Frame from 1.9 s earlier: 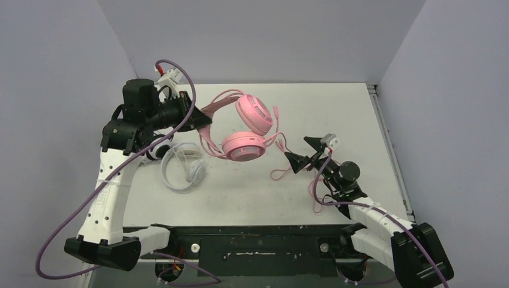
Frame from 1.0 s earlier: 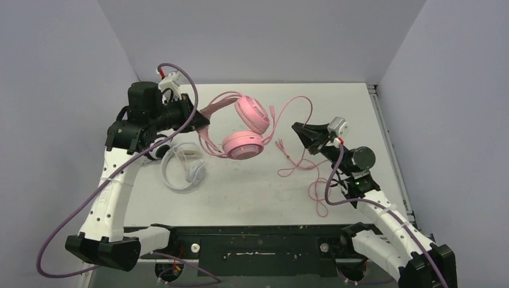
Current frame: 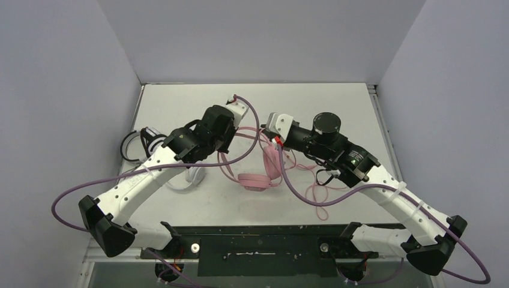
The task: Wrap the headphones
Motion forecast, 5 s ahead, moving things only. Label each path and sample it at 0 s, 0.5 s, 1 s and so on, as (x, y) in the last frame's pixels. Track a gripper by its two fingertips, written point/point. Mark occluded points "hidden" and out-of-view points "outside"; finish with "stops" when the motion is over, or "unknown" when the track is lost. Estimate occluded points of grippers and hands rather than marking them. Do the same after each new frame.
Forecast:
pink headphones with cable: (257, 164) (261, 171) (272, 174) (279, 162) (272, 118) (260, 82) (253, 76) (248, 82) (250, 114) (253, 146) (256, 157)
robot's left gripper: (225, 137)/(227, 139) (233, 142)/(235, 143) (244, 147)/(245, 148) (247, 138)/(249, 139) (239, 118)/(241, 118) (231, 99)/(232, 97) (222, 87)/(223, 86) (203, 89)/(205, 89) (212, 123)/(213, 123) (216, 140)/(218, 141) (222, 139)/(224, 140)
robot's right gripper: (260, 128)/(260, 126) (272, 120)/(274, 118) (274, 130)/(277, 126) (281, 120)/(285, 114) (263, 141)/(266, 134) (250, 165)/(252, 160) (231, 173)/(234, 166) (232, 156)/(234, 152) (260, 127)/(261, 126) (270, 125)/(272, 124) (278, 134)/(282, 130)

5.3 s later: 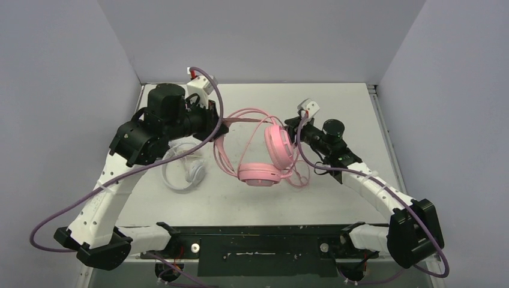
pink headphones with cable: (259, 151) (261, 145) (261, 141) (261, 127) (258, 104) (255, 91) (246, 95) (233, 102) (233, 102) (246, 97) (252, 96)
robot's left gripper: (226, 128)/(228, 128) (227, 123)/(229, 124) (226, 123)/(228, 123) (229, 119)/(231, 119) (225, 98)/(227, 97) (219, 94)/(221, 93) (205, 99)/(207, 99) (188, 112)/(190, 112) (189, 98)/(191, 97) (207, 102)/(209, 101) (211, 93)/(213, 92)
robot's right gripper: (277, 128)/(285, 121) (291, 142)/(311, 130) (278, 153)/(293, 134) (268, 134)/(269, 131) (264, 151)/(266, 149) (239, 186)/(240, 179) (227, 178)/(227, 172) (234, 164)/(235, 159) (248, 170)/(261, 149) (259, 153)/(276, 134) (242, 135)/(257, 117)

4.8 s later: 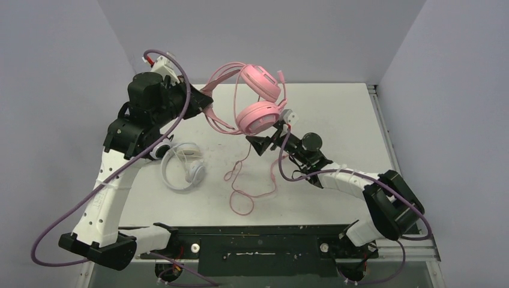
pink headphones with cable: (251, 100) (254, 88) (243, 80) (227, 117) (231, 143) (234, 157) (236, 161) (239, 142) (244, 109) (210, 58) (179, 12)
robot's left gripper: (210, 99)/(211, 98) (214, 88)/(216, 87) (203, 85)/(204, 84) (185, 118)/(187, 117) (194, 126)/(196, 126) (203, 135)/(204, 136) (206, 139)/(208, 140) (200, 132)/(202, 132) (202, 98)/(204, 97) (205, 63)/(207, 63) (148, 25)/(148, 23)
robot's right gripper: (247, 136)/(263, 117) (233, 140)/(239, 133) (221, 175)/(221, 173) (217, 170)/(217, 169) (238, 151)/(239, 149) (248, 153)/(249, 150) (258, 156)/(262, 151) (272, 169)/(291, 156) (263, 153)/(282, 140) (246, 143)/(259, 130) (247, 148)/(258, 140)

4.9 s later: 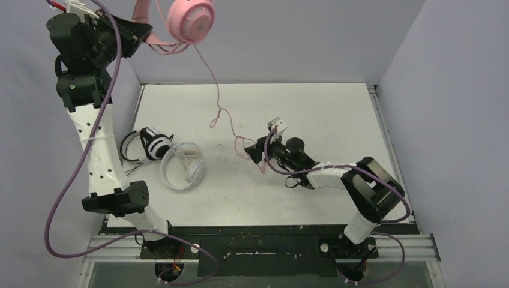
pink headphones with cable: (181, 14) (182, 15) (184, 17) (184, 17) (184, 17) (172, 11) (172, 28) (173, 50) (203, 95) (225, 124) (234, 143)
robot's left gripper: (151, 27)/(152, 26) (150, 23)/(151, 22) (152, 26)/(153, 25) (153, 26)/(153, 25) (153, 26)/(153, 25) (139, 24)/(140, 22) (143, 53)/(144, 51) (146, 77)/(147, 75) (167, 108)/(168, 107) (191, 118)/(193, 118) (202, 127)/(204, 127)
robot's right gripper: (246, 148)/(257, 139) (239, 150)/(253, 136) (220, 130)/(233, 113) (206, 125)/(218, 110) (215, 121)/(215, 120) (249, 148)/(251, 147) (265, 183)/(266, 182) (289, 167)/(291, 166) (334, 128)/(336, 126) (326, 99)/(328, 98) (302, 64)/(305, 62)

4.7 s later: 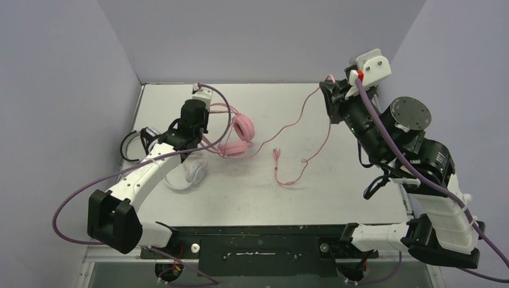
pink headphones with cable: (232, 134) (236, 151) (244, 161) (250, 166) (252, 146) (234, 110) (210, 80) (207, 85) (212, 109) (229, 145) (234, 157)
robot's left gripper: (197, 118)/(198, 119) (206, 134)/(208, 134) (212, 142)/(214, 143) (219, 147)/(221, 148) (220, 132)/(222, 132) (204, 105)/(205, 104) (180, 98)/(181, 96) (174, 101)/(175, 100) (179, 121)/(180, 119) (194, 128)/(196, 129) (204, 136)/(206, 138)
robot's right gripper: (322, 82)/(325, 80) (297, 50)/(300, 49) (311, 30)/(314, 30) (331, 43)/(333, 43) (316, 79)/(318, 79) (282, 120)/(283, 119) (245, 158)/(246, 157) (225, 187)/(226, 185) (209, 185)/(210, 183) (235, 150)/(236, 149) (254, 142)/(256, 140)

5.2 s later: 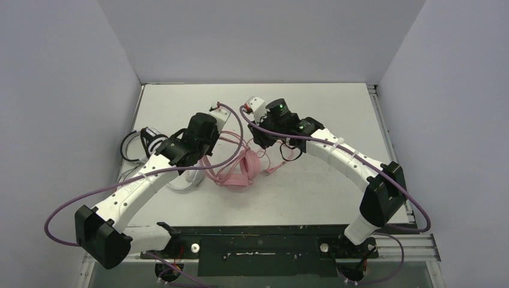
pink headphones with cable: (236, 162) (241, 158) (246, 153) (248, 152) (245, 146) (245, 130) (245, 119) (246, 106) (243, 84) (233, 80) (229, 115)
robot's left gripper: (206, 140)/(208, 141) (213, 143)/(215, 144) (210, 135)/(212, 135) (212, 131)/(214, 131) (209, 134)/(211, 135) (209, 122)/(210, 121) (210, 111)/(211, 111) (209, 99)/(211, 98) (206, 86)/(208, 85) (190, 82)/(192, 80) (196, 111)/(198, 111)
robot's right gripper: (255, 141)/(259, 136) (263, 142)/(273, 133) (267, 145)/(283, 134) (276, 137)/(295, 127) (292, 118)/(313, 115) (284, 140)/(298, 135) (267, 135)/(281, 127) (251, 128)/(259, 123) (232, 152)/(233, 151) (218, 178)/(218, 177) (222, 153)/(223, 152)

